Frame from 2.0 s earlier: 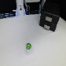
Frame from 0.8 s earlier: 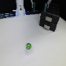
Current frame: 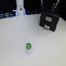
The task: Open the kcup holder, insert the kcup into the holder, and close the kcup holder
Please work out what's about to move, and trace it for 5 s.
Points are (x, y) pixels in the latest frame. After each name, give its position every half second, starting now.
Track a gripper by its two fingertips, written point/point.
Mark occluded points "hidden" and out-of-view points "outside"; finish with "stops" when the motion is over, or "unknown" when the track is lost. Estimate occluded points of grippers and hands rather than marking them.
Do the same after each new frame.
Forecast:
black k-cup holder drawer with silver handle: (50, 17) (50, 17) (50, 17) (50, 17) (50, 17) (50, 17) (50, 17) (50, 17) (50, 17) (49, 18) (49, 20)
robot gripper with teal finger pads: (43, 9)/(52, 11) (45, 11)/(54, 13) (46, 15)/(55, 18) (46, 17)/(54, 19) (45, 19)/(53, 20) (45, 19)/(52, 21) (46, 19)/(52, 21) (46, 19)/(52, 21) (46, 19)/(52, 21) (45, 22)/(52, 23) (44, 24)/(51, 26)

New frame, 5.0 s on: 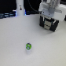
black k-cup holder drawer with silver handle: (49, 20) (49, 21) (48, 24) (48, 26) stops
robot gripper with teal finger pads: (44, 24)/(51, 26) (43, 26)/(51, 29) (42, 30)/(50, 33) (41, 33)/(49, 37) (38, 33)/(48, 40) (34, 35)/(43, 45) (30, 38)/(36, 50) (28, 42)/(31, 55) (27, 43)/(29, 57) (26, 44)/(28, 57) (26, 46)/(28, 54)

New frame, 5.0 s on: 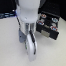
white k-cup with green lid: (29, 48) (33, 42) (40, 32) (45, 24) (49, 17) (51, 15) (50, 16) (50, 18) (49, 18) (49, 18) (49, 20)
robot gripper with teal finger pads: (26, 46)/(28, 54) (31, 39)/(33, 47) (37, 30)/(42, 35) (41, 22)/(47, 25) (45, 15)/(52, 18) (48, 13)/(54, 16) (47, 15)/(53, 18) (47, 16)/(52, 19) (47, 17)/(52, 19) (46, 16)/(52, 19) (46, 19)/(51, 22)

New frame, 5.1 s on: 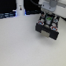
white k-cup with green lid: (48, 21) (48, 22) (48, 23) (48, 23) (48, 23) (48, 23) hidden hidden hidden hidden hidden
black k-cup holder drawer with silver handle: (48, 26) (48, 26) (48, 26) (48, 26) (48, 26) (48, 26) (48, 26) (48, 25) (49, 24) (49, 21) (50, 18)
robot gripper with teal finger pads: (45, 20)/(51, 22) (45, 21)/(51, 23) (45, 20)/(54, 22) (44, 18)/(56, 21) (42, 22)/(54, 26) (40, 29)/(52, 33) (41, 30)/(53, 34) (43, 31)/(54, 34) (44, 30)/(54, 32) (46, 25)/(55, 27) (47, 21)/(56, 23)

